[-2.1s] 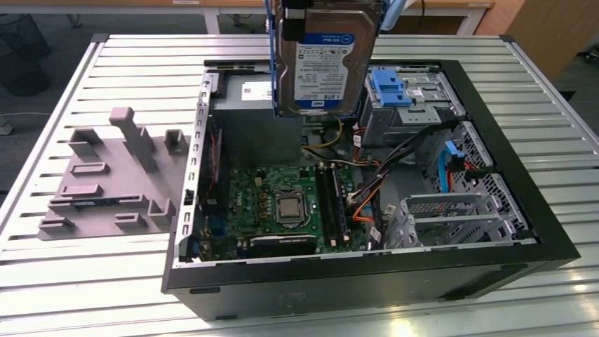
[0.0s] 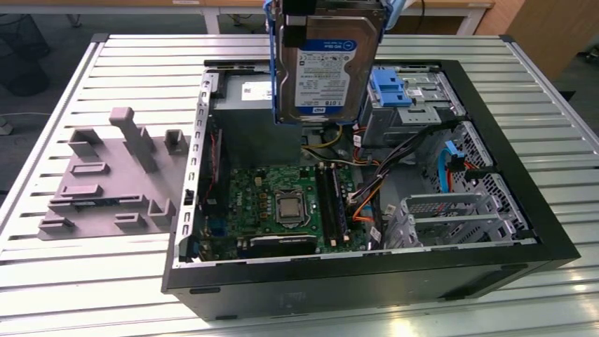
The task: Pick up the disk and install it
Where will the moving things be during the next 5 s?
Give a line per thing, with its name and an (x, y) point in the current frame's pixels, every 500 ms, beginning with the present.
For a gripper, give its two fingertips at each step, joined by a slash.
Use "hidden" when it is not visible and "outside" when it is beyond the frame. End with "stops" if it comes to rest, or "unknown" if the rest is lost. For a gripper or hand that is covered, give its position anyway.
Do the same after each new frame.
hard disk in blue caddy: (325, 63) (325, 65) (327, 68) (328, 72) (329, 75) stops
gripper: (294, 31)/(295, 46) (294, 33)/(296, 48) (294, 36)/(296, 51) (295, 40)/(297, 56) (295, 42)/(297, 58) stops

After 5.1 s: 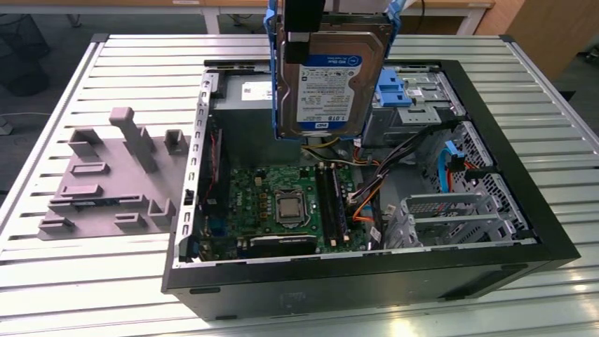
hard disk in blue caddy: (329, 78) (331, 78) (332, 78) (333, 78) (335, 80) (336, 83) (337, 86) (339, 92) (341, 99) stops
gripper: (296, 45)/(298, 61) (296, 45)/(298, 61) (296, 45)/(298, 61) (296, 45)/(298, 61) (301, 45)/(302, 61) (301, 51)/(303, 67) (302, 54)/(304, 71) (304, 54)/(306, 71) (305, 57)/(308, 75) (307, 70)/(309, 89) (306, 68)/(309, 86)

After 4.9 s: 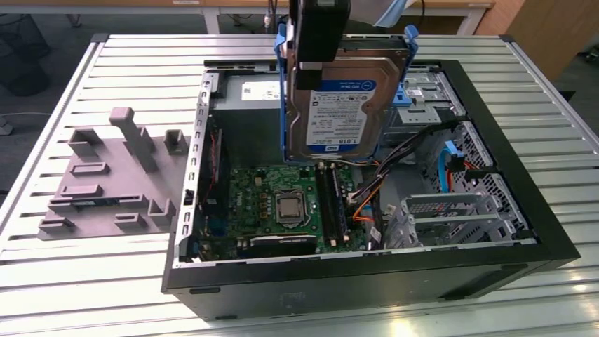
hard disk in blue caddy: (342, 101) (342, 101) (342, 101) (342, 101) (343, 101) (344, 102) (344, 102) (345, 102) (347, 102) (351, 102) (358, 102)
gripper: (306, 68)/(309, 86) (306, 68)/(309, 86) (306, 68)/(309, 86) (306, 68)/(309, 86) (308, 68)/(311, 86) (309, 68)/(311, 86) (309, 68)/(311, 86) (309, 68)/(311, 87) (310, 68)/(313, 87) (314, 68)/(317, 86) (323, 68)/(327, 86)

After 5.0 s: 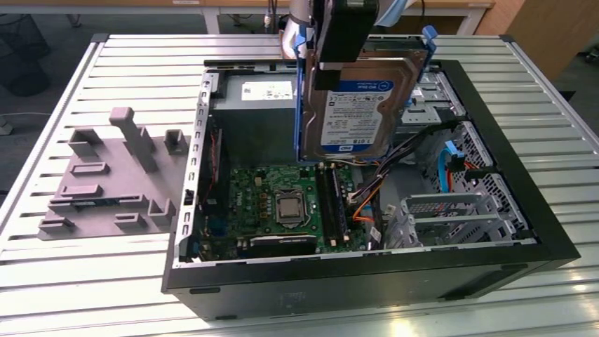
hard disk in blue caddy: (358, 102) (360, 102) (362, 102) (363, 102) (363, 102) (363, 103) (366, 105) (368, 97) stops
gripper: (323, 68)/(327, 86) (324, 68)/(328, 86) (327, 68)/(331, 86) (328, 68)/(331, 86) (328, 68)/(332, 86) (328, 68)/(332, 86) (330, 73)/(333, 91) (331, 62)/(335, 81) stops

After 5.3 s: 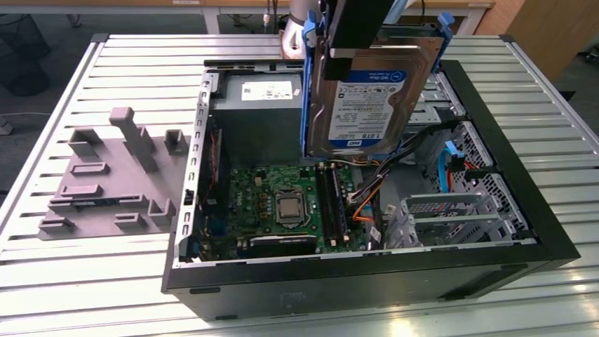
gripper: (332, 58)/(336, 76) (332, 57)/(336, 75) (332, 56)/(336, 74) (332, 55)/(336, 73) (332, 54)/(337, 72) (332, 53)/(337, 71) (333, 52)/(337, 71) (336, 52)/(340, 71) (337, 56)/(342, 75) (338, 58)/(343, 78) (345, 59)/(350, 78)

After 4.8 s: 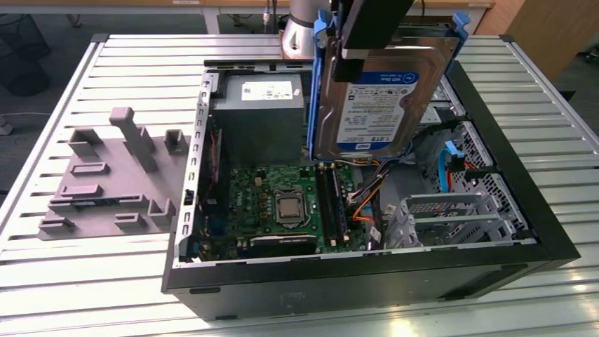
hard disk in blue caddy: (380, 95) (382, 97) (385, 99) (387, 101) (390, 103) (392, 105) (395, 106) (397, 108) (401, 112) (404, 116) (405, 119)
gripper: (342, 59)/(347, 78) (346, 60)/(351, 80) (347, 63)/(352, 83) (347, 64)/(352, 84) (347, 64)/(352, 84) (349, 64)/(354, 84) (356, 64)/(362, 84) (358, 71)/(364, 92) (362, 75)/(368, 96) (367, 79)/(374, 100) (367, 84)/(374, 105)

